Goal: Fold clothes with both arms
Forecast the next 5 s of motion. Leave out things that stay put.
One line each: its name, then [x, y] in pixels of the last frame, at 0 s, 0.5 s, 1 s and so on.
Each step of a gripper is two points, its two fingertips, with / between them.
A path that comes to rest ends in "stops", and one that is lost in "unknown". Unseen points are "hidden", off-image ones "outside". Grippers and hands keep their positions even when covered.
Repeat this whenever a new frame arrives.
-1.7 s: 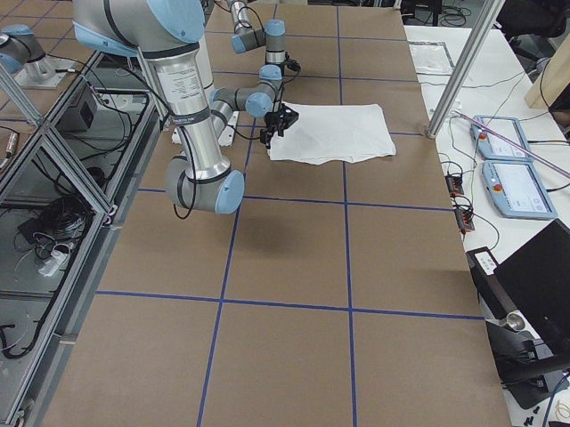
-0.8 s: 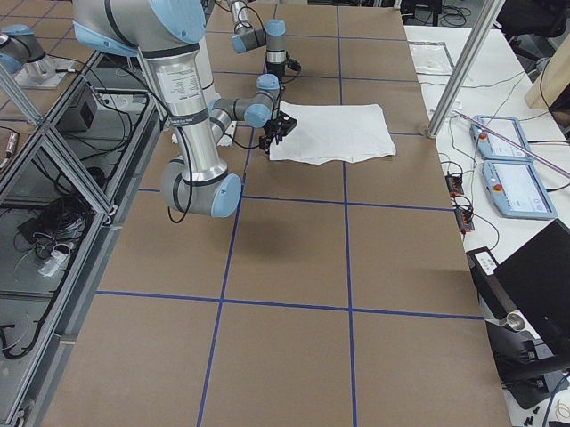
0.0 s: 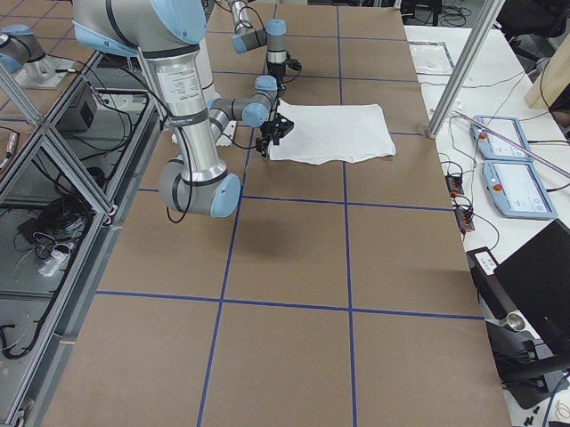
white folded shirt: [330, 133] [330, 133] [330, 133] [330, 133] [330, 133] [325, 132] [320, 130] [314, 130] [308, 131] stops
robot's left gripper: [277, 106]/[277, 106] [278, 106]/[278, 106] [278, 106]/[278, 106] [278, 106]/[278, 107] [278, 106]/[278, 106] [277, 104]/[277, 105] [266, 98]/[266, 98] [246, 84]/[246, 84] [256, 85]/[256, 85] [286, 81]/[286, 81] [306, 84]/[306, 84]
robot's right gripper: [276, 146]/[264, 157] [275, 146]/[265, 155] [275, 147]/[266, 155] [276, 146]/[268, 154] [273, 149]/[272, 150] [273, 144]/[272, 144] [262, 131]/[262, 131] [239, 120]/[238, 120] [253, 115]/[252, 116] [279, 120]/[278, 121] [311, 120]/[310, 120]

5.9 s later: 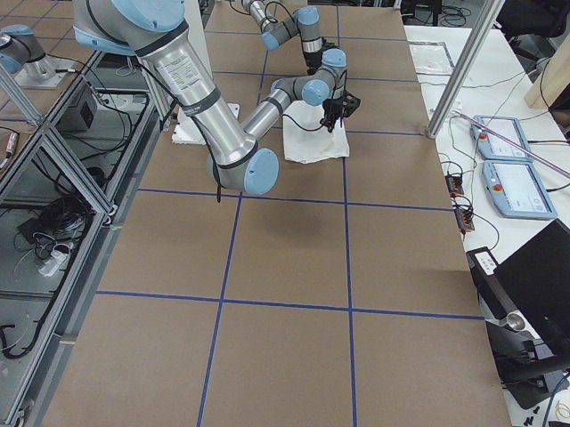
robot's left gripper: [318, 93]/[318, 93] [325, 96]/[325, 96] [327, 97]/[327, 97] [333, 87]/[341, 91] [338, 78]/[348, 83] [350, 56]/[356, 64] [359, 25]/[361, 34] outside/[350, 4] outside outside outside
robot's right gripper: [331, 131]/[330, 132] [331, 133]/[330, 134] [331, 132]/[330, 133] [340, 125]/[329, 135] [347, 122]/[335, 136] [366, 144]/[359, 161] [378, 187]/[378, 210] [357, 243]/[362, 273] [330, 267]/[335, 299] [321, 269]/[324, 301] [319, 261]/[319, 292]

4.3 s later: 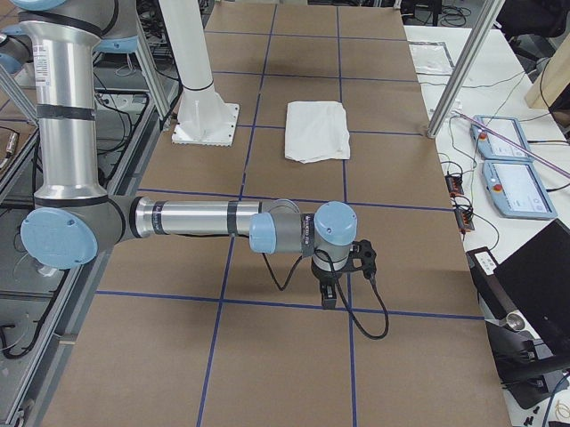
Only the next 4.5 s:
robot's left gripper: outside outside outside/[324, 1] stops
robot's right gripper: [322, 271]/[326, 302] [321, 265]/[322, 297] [316, 256]/[315, 287] [307, 264]/[304, 295] [304, 268]/[300, 299] [305, 267]/[301, 298] stops

